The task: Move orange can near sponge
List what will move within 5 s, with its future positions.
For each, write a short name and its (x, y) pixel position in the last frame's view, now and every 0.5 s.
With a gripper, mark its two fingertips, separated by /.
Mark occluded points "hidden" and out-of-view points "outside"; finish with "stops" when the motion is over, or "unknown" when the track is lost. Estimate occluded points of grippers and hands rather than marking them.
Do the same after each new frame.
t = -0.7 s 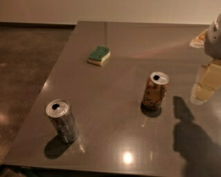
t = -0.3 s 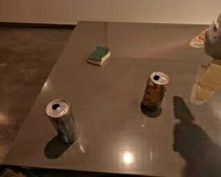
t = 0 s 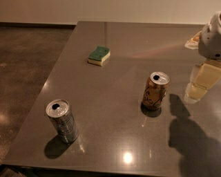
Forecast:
orange can: (155, 91) (155, 91) (155, 91) (155, 91) (154, 89) (150, 84) (139, 74) (126, 66) (113, 57) (113, 55) (114, 54)
robot gripper: (189, 101)/(186, 46) (175, 103)/(172, 50) (164, 106)/(162, 55) (161, 105)/(158, 62) (158, 98)/(156, 67) (152, 88)/(151, 67) (142, 79)/(142, 58) (128, 69)/(128, 51) (113, 59)/(114, 44) (112, 57)/(114, 42) (113, 56)/(114, 42)

